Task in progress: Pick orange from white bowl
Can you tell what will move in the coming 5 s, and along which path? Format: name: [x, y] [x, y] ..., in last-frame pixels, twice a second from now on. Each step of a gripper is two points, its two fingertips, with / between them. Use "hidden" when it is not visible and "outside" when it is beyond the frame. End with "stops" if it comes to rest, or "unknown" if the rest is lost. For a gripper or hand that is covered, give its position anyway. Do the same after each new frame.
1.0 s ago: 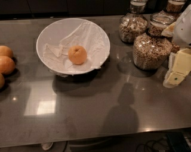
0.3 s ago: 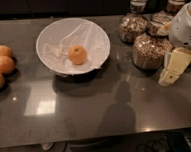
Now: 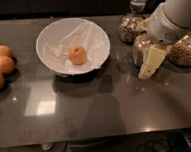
robot gripper with cream fingers: [142, 77]/[137, 28] [128, 73]/[122, 25] [118, 69]/[112, 23] [104, 64]/[98, 21] [92, 59]/[86, 19] [92, 59]/[86, 19] [89, 59]/[84, 19] [85, 59]/[81, 21] [81, 58]/[77, 22] [79, 60]/[76, 30] [77, 62]/[75, 36]

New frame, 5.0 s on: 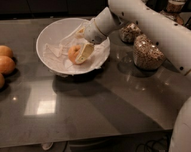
orange: [77, 55] [77, 55] [77, 54] [77, 54] [77, 54] [77, 54] [77, 54] [78, 52] [80, 50] [85, 43] [90, 36]
robot gripper with cream fingers: [77, 62]/[75, 36] [76, 65]/[75, 40] [76, 66]/[74, 42] [75, 66]/[74, 43] [74, 64]/[73, 45] [74, 64]/[73, 46] [74, 64]/[73, 46] [75, 62]/[75, 44] [76, 60]/[76, 41] [81, 53]/[81, 33] [85, 47]/[85, 26]

